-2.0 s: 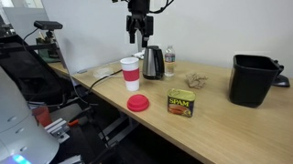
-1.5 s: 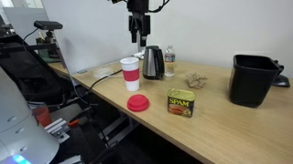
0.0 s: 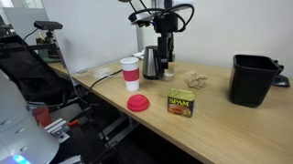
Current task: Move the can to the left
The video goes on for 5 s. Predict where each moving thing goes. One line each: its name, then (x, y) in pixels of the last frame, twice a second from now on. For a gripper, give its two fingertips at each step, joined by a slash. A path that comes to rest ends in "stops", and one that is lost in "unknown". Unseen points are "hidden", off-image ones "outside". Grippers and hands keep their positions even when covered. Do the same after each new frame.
SPAM can: (181, 103) (181, 103) (181, 103) (181, 103) (182, 104) (182, 104) (182, 95) (182, 77) (175, 40) (149, 12) (138, 10)
gripper: (166, 68)/(170, 62) (169, 87)/(177, 78) (181, 101)/(188, 89) (176, 100)/(182, 89) (176, 105)/(182, 93) (180, 106)/(183, 98) (180, 100)/(183, 92) (180, 81)/(183, 74) (176, 41)/(178, 38) (149, 3)/(150, 2) (145, 11)/(141, 10)

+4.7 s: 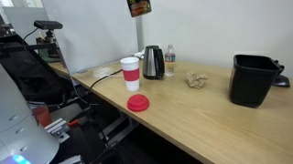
SPAM can: (139, 5) (137, 13) (135, 19) (135, 21) (131, 26) (129, 35) (129, 44) (128, 50) hidden hidden hidden
gripper: (140, 2)/(139, 1) (152, 19)/(146, 18) (139, 19)/(132, 17) (139, 19)/(133, 17) (134, 26)/(127, 24) (133, 35)/(126, 34) (133, 43)/(125, 43) (132, 49)/(125, 48) (134, 57)/(127, 56) (136, 62)/(130, 62) (136, 62)/(128, 61)

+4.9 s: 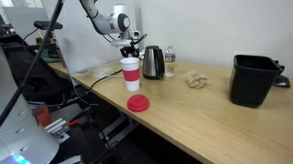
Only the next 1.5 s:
gripper: (136, 63)/(129, 62) (138, 53)/(128, 53) (132, 34)/(121, 32) (130, 29)/(118, 27)

